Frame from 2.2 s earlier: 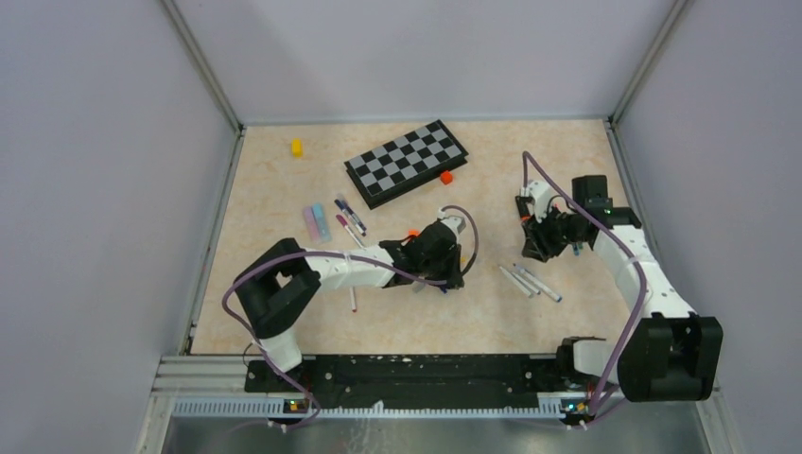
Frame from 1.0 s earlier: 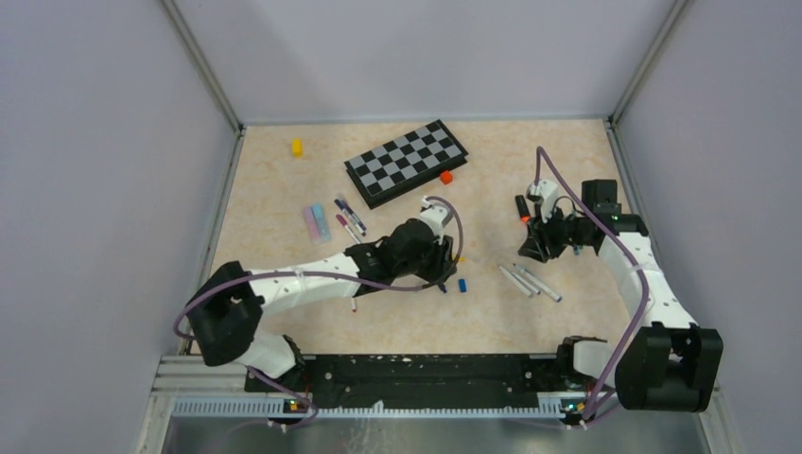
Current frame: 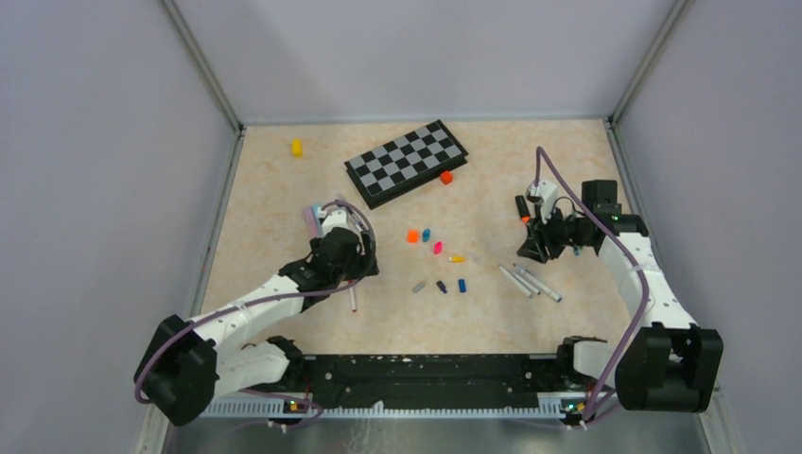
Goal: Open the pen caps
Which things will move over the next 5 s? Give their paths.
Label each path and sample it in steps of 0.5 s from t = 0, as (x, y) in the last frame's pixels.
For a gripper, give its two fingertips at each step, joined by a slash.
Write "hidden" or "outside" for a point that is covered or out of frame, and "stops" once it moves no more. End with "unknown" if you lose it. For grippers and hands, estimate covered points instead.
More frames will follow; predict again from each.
white pen body with red end: (352, 295) (352, 295) (352, 295) (353, 294) (367, 286) (403, 260) (439, 244) (457, 239) (461, 241) stops
red pen cap: hidden hidden hidden hidden hidden (419, 228) (440, 222) (456, 216) (459, 218) stops
robot's left gripper: (341, 265)/(374, 260) (342, 279)/(355, 276) (346, 277)/(352, 276) (348, 275)/(353, 274) (360, 269)/(360, 269) (403, 229)/(403, 229) (449, 217)/(449, 217) (458, 213)/(458, 213) (464, 213)/(464, 213) (458, 211)/(468, 215) (466, 216)/(473, 219)
robot's right gripper: (518, 251)/(525, 243) (518, 251)/(525, 244) (518, 254)/(525, 246) (518, 254)/(525, 246) (512, 258)/(517, 249) (484, 249)/(487, 224) (468, 247)/(470, 234) (460, 243)/(461, 237) (457, 240)/(458, 239) (458, 245)/(458, 245) (458, 247)/(458, 247)

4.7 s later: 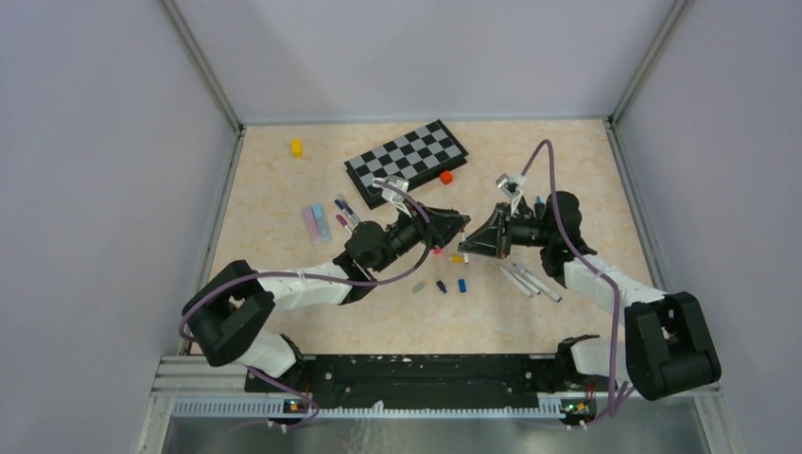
white pen body with red end: (465, 245) (465, 245) (464, 245) (451, 232) (438, 221) (439, 213) (447, 210) (459, 226) (474, 248) (467, 238) (480, 253)
red pen cap: (462, 222) (462, 223) (460, 222) (442, 212) (426, 202) (426, 195) (434, 192) (448, 207) (466, 226) (449, 201) (394, 127)
robot's left gripper: (459, 212)/(469, 216) (468, 218)/(473, 221) (465, 217)/(466, 217) (438, 198)/(438, 199) (425, 193)/(426, 193) (425, 196)/(426, 196) (438, 182)/(438, 182) (457, 204)/(457, 205) (473, 223)/(473, 224) (454, 189)/(455, 189) (393, 112)/(394, 113)
robot's right gripper: (458, 245)/(458, 245) (458, 248)/(458, 248) (458, 247)/(458, 247) (444, 229)/(444, 228) (438, 225)/(438, 224) (436, 227)/(436, 227) (450, 269)/(448, 255) (464, 255)/(462, 234) (459, 250)/(458, 249) (451, 241)/(451, 240) (465, 249)/(465, 249)

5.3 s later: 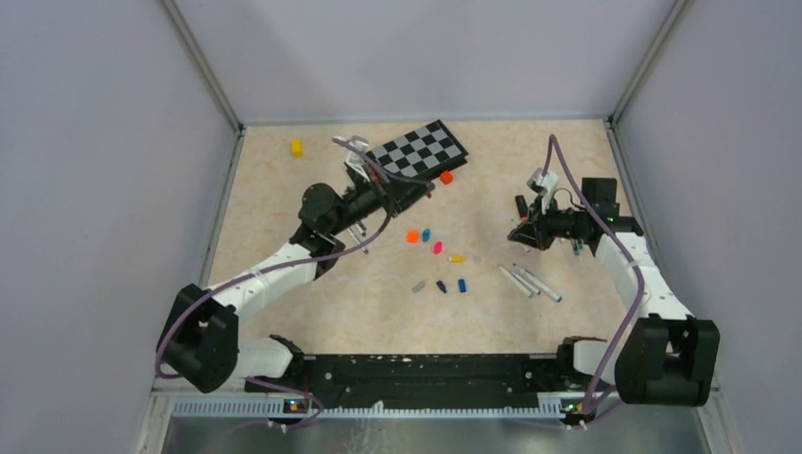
white pen body with red end: (523, 243) (542, 257) (549, 271) (545, 278) stops
red pen cap: (427, 192) (455, 247) (472, 278) (477, 283) (475, 288) (479, 291) stops
robot's left gripper: (433, 183)/(433, 184) (469, 262)/(470, 263) (478, 276)/(479, 276) (485, 278)/(485, 278) (479, 286)/(481, 287) (475, 285)/(482, 288) (471, 272)/(477, 275) (413, 232)/(445, 244) (355, 233)/(386, 226) (350, 243)/(365, 236) (356, 239)/(363, 236)
robot's right gripper: (509, 235)/(509, 234) (538, 257)/(538, 257) (541, 273)/(544, 271) (540, 277)/(545, 274) (539, 276)/(544, 273) (538, 275)/(544, 272) (538, 271)/(544, 267) (536, 262)/(542, 257) stops

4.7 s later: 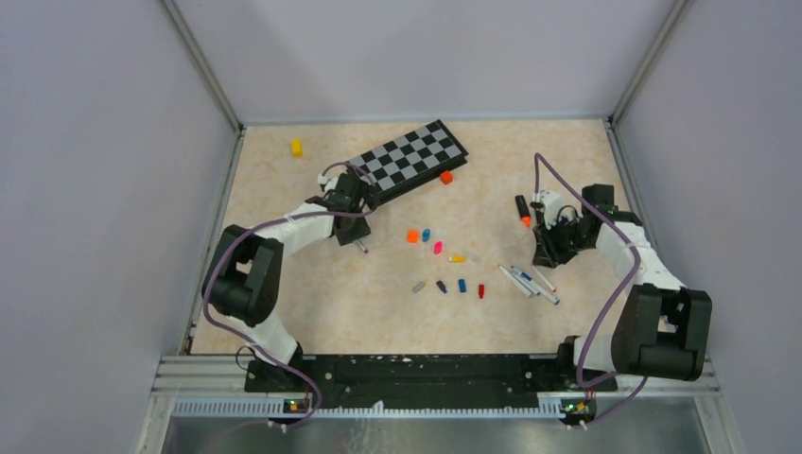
white pen body with magenta end: (356, 238) (355, 239) (355, 239) (351, 240) (346, 240) (360, 231) (411, 219) (457, 228) (475, 234) (481, 236) (480, 244)
magenta pen cap: hidden hidden hidden hidden hidden hidden (412, 188) (461, 196) (479, 202) (484, 202) (477, 213)
robot's left gripper: (353, 239)/(364, 235) (355, 239)/(361, 237) (353, 241)/(362, 238) (351, 245)/(356, 243) (350, 243)/(350, 243) (352, 231)/(352, 231) (406, 222)/(406, 222) (460, 232)/(460, 232) (478, 238)/(478, 238) (482, 239)/(483, 239) (455, 217)/(471, 239)
robot's right gripper: (534, 261)/(540, 257) (534, 261)/(540, 257) (534, 261)/(540, 257) (534, 261)/(540, 257) (534, 261)/(539, 257) (521, 249)/(528, 239) (491, 243)/(494, 229) (483, 226)/(485, 220) (480, 222)/(482, 217) (476, 225)/(476, 225) (474, 235)/(474, 235)

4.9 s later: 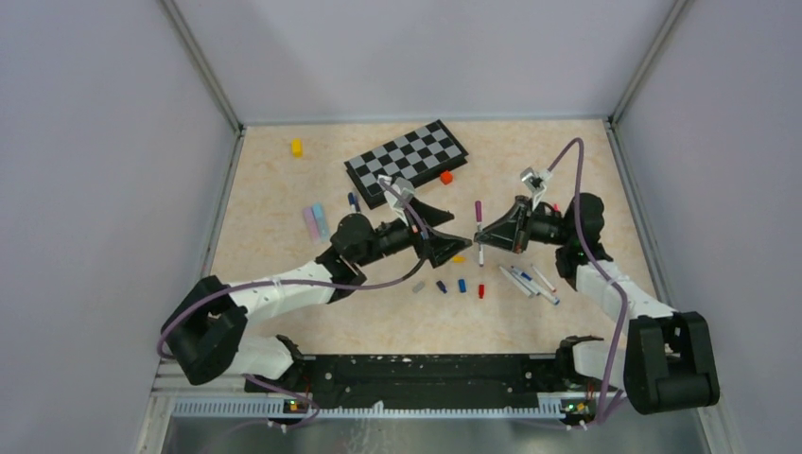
white pen body with magenta end: (480, 242) (479, 259) (480, 257) (481, 255) (479, 252) (476, 248) (502, 250) (528, 251) (552, 262) (562, 274) (562, 280)
magenta pen cap: (477, 211) (471, 229) (473, 229) (475, 227) hidden hidden hidden hidden hidden hidden hidden
robot's left gripper: (454, 216)/(470, 239) (458, 219)/(471, 231) (469, 223)/(479, 225) (478, 220)/(481, 220) (479, 227)/(484, 227) (472, 221)/(475, 221) (400, 140)/(402, 139) (419, 210)/(420, 210) (464, 264)/(465, 265) (493, 287)/(495, 288) (497, 295)/(499, 296)
robot's right gripper: (474, 235)/(474, 235) (471, 254)/(471, 253) (471, 252)/(471, 251) (473, 249)/(473, 248) (472, 249)/(472, 248) (469, 245)/(469, 244) (467, 256)/(467, 256) (515, 242)/(515, 242) (550, 256)/(550, 256) (557, 271)/(558, 271) (556, 276)/(557, 276)

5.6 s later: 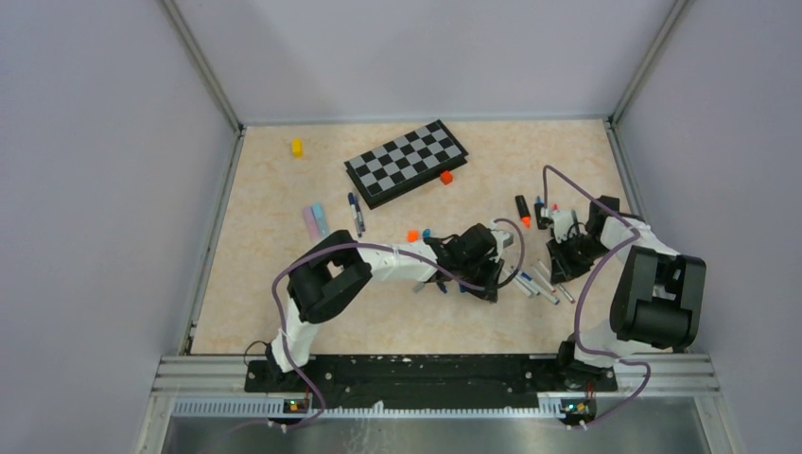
robot's left gripper: (491, 297)/(496, 300) (490, 296)/(497, 300) (474, 270)/(483, 276) (400, 234)/(433, 247) (350, 227)/(383, 226) (349, 221)/(363, 218) (351, 216)/(357, 215) (352, 218)/(356, 216) (348, 219)/(353, 218) (348, 221)/(348, 221) (354, 218)/(355, 218)
robot's right gripper: (553, 282)/(556, 280) (552, 281)/(558, 278) (552, 279)/(560, 275) (550, 265)/(558, 260) (541, 255)/(549, 249) (540, 254)/(547, 249) (540, 255)/(547, 249) (540, 255)/(547, 249) (540, 255)/(547, 249) (539, 254)/(546, 248) (532, 251)/(539, 244)

